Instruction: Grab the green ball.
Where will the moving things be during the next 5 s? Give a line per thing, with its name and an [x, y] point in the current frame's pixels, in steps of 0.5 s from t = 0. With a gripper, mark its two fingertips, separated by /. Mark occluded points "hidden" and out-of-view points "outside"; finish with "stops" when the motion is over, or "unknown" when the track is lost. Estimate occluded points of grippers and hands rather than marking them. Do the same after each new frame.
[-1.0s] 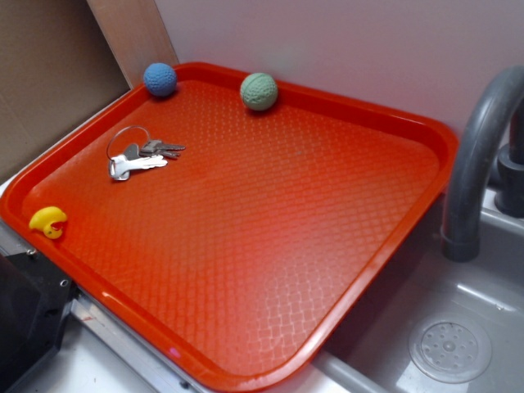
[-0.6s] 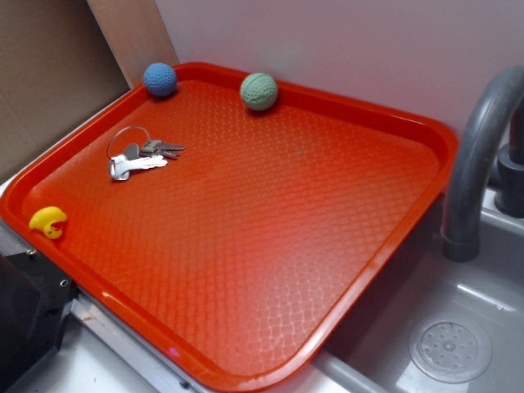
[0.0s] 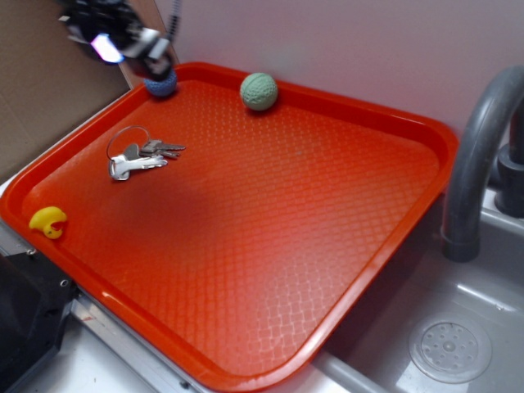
green ball: [259, 92] [259, 92] [259, 92] [255, 92] [248, 87] [171, 43] [80, 2] hidden [17, 7] [33, 19] [49, 31]
robot's right gripper: [120, 61]/[158, 71] [204, 88]/[240, 96] [241, 95]/[278, 107] [252, 102]/[289, 114] [255, 103]/[279, 111] [182, 53]/[204, 61] outside outside [22, 17]/[44, 29] [37, 35]/[60, 48] [45, 43]/[68, 56]

